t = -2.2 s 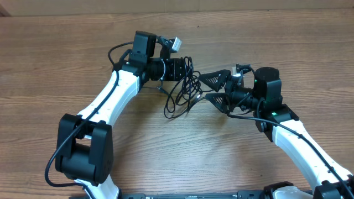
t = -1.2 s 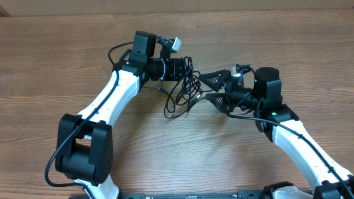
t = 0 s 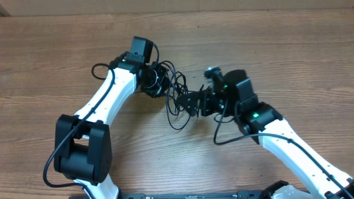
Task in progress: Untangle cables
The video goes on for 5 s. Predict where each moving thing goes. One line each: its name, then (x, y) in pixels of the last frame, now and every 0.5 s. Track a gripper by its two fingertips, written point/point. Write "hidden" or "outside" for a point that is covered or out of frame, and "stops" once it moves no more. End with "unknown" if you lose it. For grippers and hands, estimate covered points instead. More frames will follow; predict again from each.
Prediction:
thin black cable: (175, 88) (173, 91) (174, 91) (179, 87) (184, 83) (177, 80) (166, 86) (174, 78) (190, 73) (201, 78) (186, 86)
black USB cable: (178, 91) (177, 94) (181, 95) (190, 91) (199, 88) (190, 86) (174, 86) (182, 78) (197, 81) (208, 93) (205, 98)
long black cable: (176, 100) (177, 102) (179, 101) (185, 95) (190, 89) (181, 83) (167, 84) (176, 74) (191, 73) (202, 84) (187, 91)
robot's left gripper: (171, 85)/(171, 85) (175, 89)/(175, 89) (177, 91)/(177, 91) (175, 89)/(175, 89) (161, 76)/(161, 76) (151, 59)/(151, 59) (158, 62)/(158, 62) (167, 47)/(167, 47) (209, 39)/(209, 39) (228, 37)/(228, 37) (178, 76)/(178, 76)
robot's right gripper: (179, 99)/(198, 93) (172, 99)/(196, 86) (181, 93)/(182, 92) (203, 85)/(203, 85) (237, 84)/(237, 84) (237, 84)/(241, 84) (203, 89)/(222, 90) (194, 92)/(212, 96) (210, 86)/(229, 94) (251, 82)/(271, 94) (257, 85)/(277, 99)

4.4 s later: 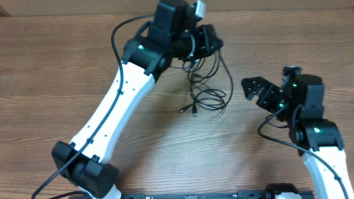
thin black cable: (204, 76) (189, 84) (174, 92) (163, 98) (163, 98) (165, 98) (171, 91) (176, 84) (188, 76) (220, 44) (220, 60)
black USB cable: (209, 92) (206, 97) (202, 103) (199, 107) stops
long black cable: (205, 83) (190, 90) (176, 97) (164, 102) (164, 102) (164, 103) (165, 105) (166, 107) stops
robot's left gripper: (221, 43)/(221, 43) (195, 71)/(195, 71) (124, 76)/(126, 75) (141, 75)/(164, 65) (163, 81)/(184, 88) (173, 85)/(173, 85) (190, 41)/(191, 41) (203, 25)/(204, 25) (203, 9)/(203, 9) (175, 22)/(175, 22) (207, 58)/(207, 58)
robot's right gripper: (244, 82)/(264, 93) (257, 85)/(277, 99) (249, 89)/(267, 102) (242, 89)/(260, 103) (241, 91)/(259, 105) (241, 92)/(258, 106) (236, 94)/(252, 107) (200, 82)/(217, 78) (201, 71)/(201, 71) (246, 45)/(246, 45) (236, 65)/(236, 65)

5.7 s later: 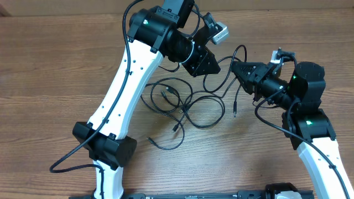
thin black cable: (221, 83) (232, 80) (242, 78) (281, 75) (344, 83) (348, 92) (348, 100) (347, 107) (343, 109) (337, 109) (335, 108)
robot's left gripper: (220, 71)/(220, 71) (223, 74)/(223, 74) (221, 76)/(225, 81) (203, 63)/(222, 83) (199, 61)/(219, 81) stops
robot's right gripper: (232, 64)/(233, 67) (234, 55)/(234, 68) (237, 60)/(237, 60) (290, 53)/(290, 53) outside outside outside outside outside (339, 121)/(349, 148) (323, 132)/(330, 160)

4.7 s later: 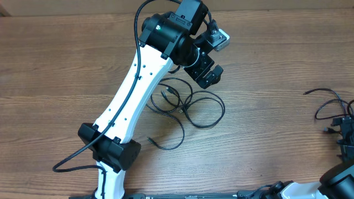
thin black cable: (335, 108) (335, 108) (334, 112) (334, 112) (344, 106) (349, 108) hidden hidden hidden hidden hidden
robot's left gripper: (198, 61)/(218, 81) (198, 61)/(218, 81) (198, 61)/(218, 81) (198, 61)/(218, 81) (198, 61)/(218, 81) (198, 61)/(218, 81) (201, 54)/(221, 75) (186, 53)/(208, 73) (113, 63)/(151, 81) (110, 100)/(143, 99) (152, 103)/(174, 96)
robot's right gripper: (333, 128)/(341, 156) (329, 127)/(336, 156) (349, 109)/(353, 139) (352, 121)/(353, 135) outside outside (324, 77)/(340, 105) (275, 92)/(296, 114) (258, 87)/(282, 105) (257, 84)/(280, 101) (257, 81)/(280, 99)

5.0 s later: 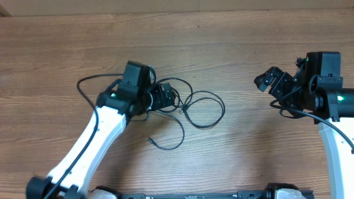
black USB cable: (199, 107) (199, 107) (196, 101) (192, 92) (190, 88) (190, 89) (189, 90) (190, 89) (206, 81) (207, 96) (204, 95)
long black cable: (166, 109) (166, 109) (166, 109) (166, 109) (166, 109) (166, 109) (166, 109) (167, 109) (175, 108) (196, 120) (195, 120)
robot's left gripper: (152, 103)/(174, 96) (171, 100)/(186, 92) (179, 90)/(179, 90) (172, 82)/(172, 82) (165, 56)/(165, 56) (165, 56)/(165, 56) (168, 58)/(168, 58) (168, 60)/(169, 59) (150, 77)/(172, 66) (155, 80)/(176, 68) (171, 89)/(185, 72)
robot's right gripper: (257, 81)/(280, 99) (257, 81)/(280, 99) (257, 82)/(279, 99) (257, 82)/(279, 100) (238, 81)/(256, 97) (205, 83)/(222, 96) (201, 75)/(211, 88) (197, 84)/(198, 84) (214, 69)/(214, 69) (215, 75)/(215, 75) (215, 75)/(215, 75)

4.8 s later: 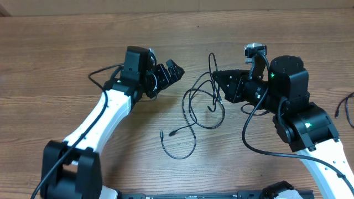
black USB cable: (204, 95) (204, 95) (202, 96) (199, 88) (191, 80) (194, 81) (196, 82) stops
long black cable: (195, 120) (195, 120) (195, 122) (175, 89) (171, 67) (180, 73) (179, 76) (173, 76) (166, 75) (163, 75) (163, 75)
robot's left gripper: (166, 85)/(184, 71) (190, 89)/(200, 67) (210, 91)/(212, 86) (181, 59)/(181, 59) (170, 28)/(170, 28) (182, 51)/(182, 51) (183, 56)/(183, 56) (164, 63)/(164, 63) (158, 73)/(158, 73) (160, 84)/(164, 80) (153, 91)/(168, 75)
robot's right gripper: (215, 75)/(215, 75) (215, 75)/(215, 75) (216, 80)/(216, 80) (222, 93)/(222, 93) (220, 86)/(220, 86) (234, 64)/(234, 64) (223, 82)/(238, 91) (206, 77)/(228, 82) (221, 83)/(229, 84) (229, 84)/(229, 84) (207, 76)/(224, 80)

